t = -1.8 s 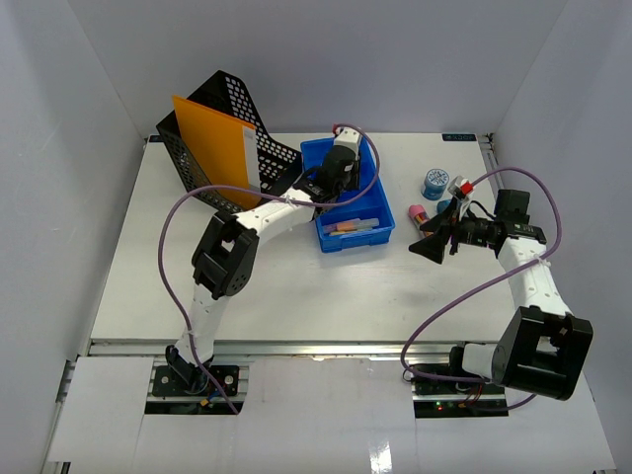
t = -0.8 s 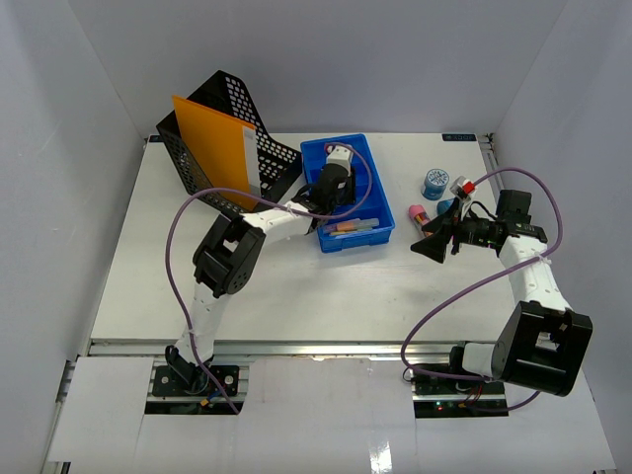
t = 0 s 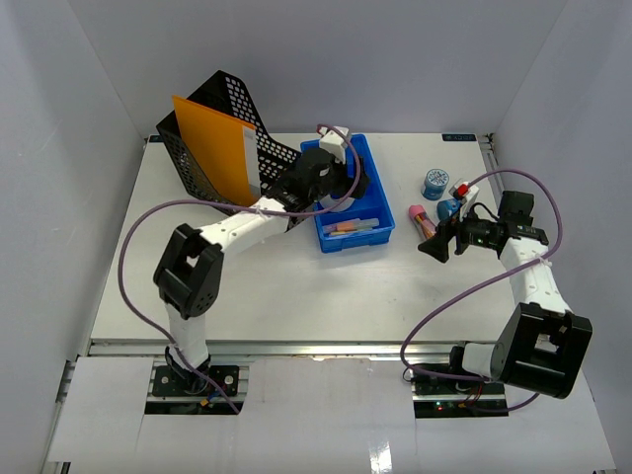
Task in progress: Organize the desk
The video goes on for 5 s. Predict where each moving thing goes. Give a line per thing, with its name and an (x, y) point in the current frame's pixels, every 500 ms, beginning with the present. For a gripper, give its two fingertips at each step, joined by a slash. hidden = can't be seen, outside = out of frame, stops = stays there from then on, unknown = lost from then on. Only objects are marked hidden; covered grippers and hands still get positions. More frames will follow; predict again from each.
pink-capped tube of pens: (424, 222) (424, 224) (425, 225) (424, 225) (411, 211) (378, 165) (355, 160) (347, 158) (344, 164) (341, 178) (342, 178)
robot's left gripper: (343, 172)/(369, 180) (293, 220)/(319, 239) (250, 233)/(280, 252) stops
robot's right gripper: (418, 245)/(435, 229) (420, 232)/(440, 214) (413, 233)/(435, 216) (416, 234)/(429, 225) (422, 221)/(435, 213) (380, 178)/(390, 165) (353, 167)/(358, 153) (346, 166)/(350, 152) (342, 174)/(347, 155) (346, 173)/(356, 147) (425, 191)/(452, 183)

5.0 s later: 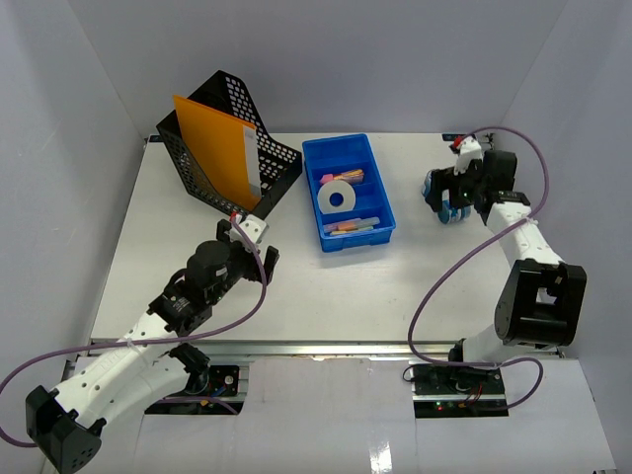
blue jar: (451, 210) (450, 210) (449, 210) (449, 210) (443, 217) (428, 230) (412, 244) (399, 250) (396, 248) (393, 250) (366, 227)
robot's left gripper: (247, 236)/(277, 254) (249, 237)/(279, 255) (250, 237)/(279, 255) (250, 237)/(279, 255) (263, 239)/(291, 257) (333, 231)/(349, 238) (383, 235)/(395, 230) (399, 250)/(410, 244) (399, 257)/(409, 251) (396, 258)/(407, 253) (366, 237)/(382, 233)
robot's right gripper: (426, 200)/(453, 192) (446, 207)/(475, 202) (443, 212)/(471, 207) (442, 211)/(469, 206) (442, 209)/(465, 203) (429, 225)/(450, 213) (398, 259)/(407, 232) (389, 263)/(398, 235) (389, 258)/(399, 230) stops

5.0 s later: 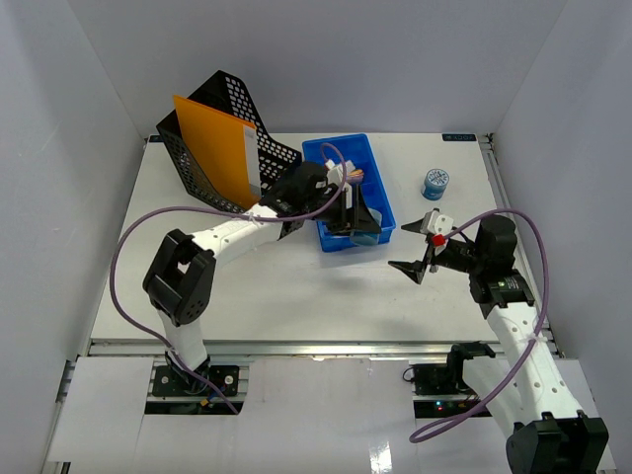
blue jar: (366, 227) (346, 150) hidden hidden hidden hidden hidden (322, 155) stops
robot's left gripper: (364, 233)/(380, 229) (339, 148)/(363, 149) (314, 160)/(336, 161) (310, 139)/(333, 139) (312, 149)/(333, 149) (309, 148)/(334, 148) (315, 132)/(341, 131) (300, 198)/(324, 204) (269, 262)/(288, 274) (274, 279)/(292, 285) (283, 277)/(299, 282)
robot's right gripper: (388, 260)/(400, 227) (392, 254)/(407, 224) (391, 253)/(407, 226) (391, 254)/(408, 227) (392, 253)/(409, 226) (397, 250)/(415, 224) (402, 246)/(422, 223) (427, 196)/(457, 188) (426, 169)/(454, 166) (423, 179)/(449, 176) (424, 181)/(444, 178)

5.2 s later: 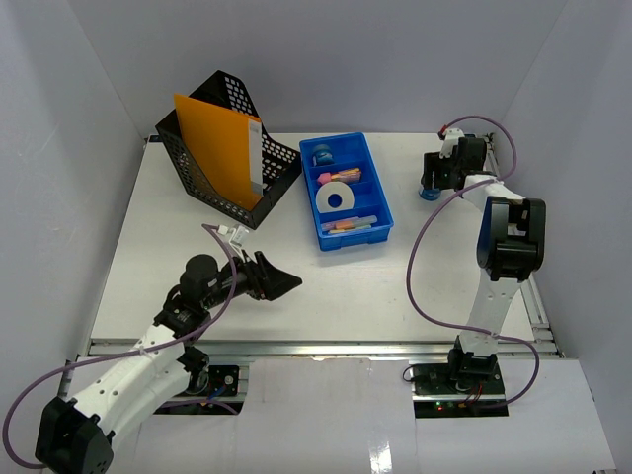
blue jar with patterned lid: (432, 185) (429, 201) (408, 251) (395, 263) (393, 260) (394, 251) (395, 248) (388, 250) (362, 265) (348, 280) (354, 277)
robot's left gripper: (286, 276)/(301, 280) (304, 262)/(318, 261) (352, 245)/(367, 240) (380, 246)/(395, 242) (383, 246)/(398, 241) (381, 251)/(397, 245) (383, 250)/(396, 245) (375, 253)/(389, 250) (345, 257)/(356, 263) (344, 267)/(345, 290) (352, 263)/(351, 287)
robot's right gripper: (423, 181)/(443, 178) (421, 201)/(439, 190) (403, 263)/(409, 238) (391, 272)/(395, 246) (389, 269)/(395, 243) (390, 258)/(398, 233) (386, 257)/(395, 231) (384, 263)/(395, 230) (380, 262)/(383, 232) (367, 270)/(362, 242) (359, 271)/(358, 244)

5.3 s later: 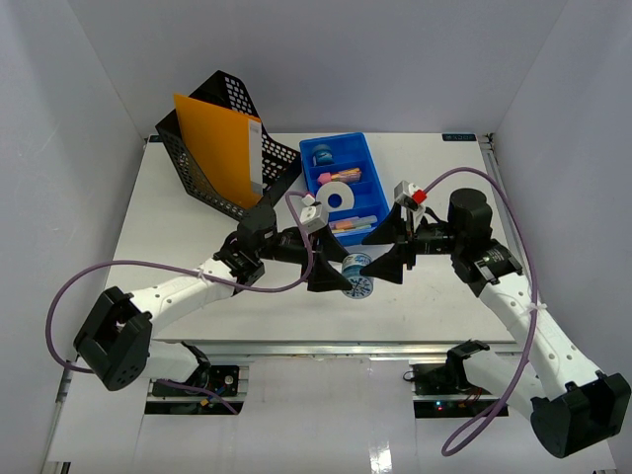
blue jar with patterned lid: (357, 276) (359, 274) (361, 269) (361, 264) (360, 261) (360, 247) (351, 186) (349, 147) (345, 149) (342, 152) (341, 155)
robot's left gripper: (354, 261)/(353, 285) (356, 260)/(355, 283) (359, 252)/(358, 276) (360, 249)/(359, 273) (359, 247)/(359, 271) (342, 210)/(356, 237) (281, 234)/(306, 251) (258, 259)/(284, 266) (255, 263)/(281, 268) (254, 266)/(279, 270) (256, 267)/(282, 275)
robot's right gripper: (359, 270)/(360, 242) (360, 271)/(364, 243) (362, 276)/(367, 248) (361, 277)/(366, 249) (361, 275)/(364, 251) (360, 262)/(366, 239) (349, 194)/(368, 181) (339, 145)/(361, 137) (339, 146)/(360, 138) (337, 143)/(363, 134) (400, 182)/(428, 171)

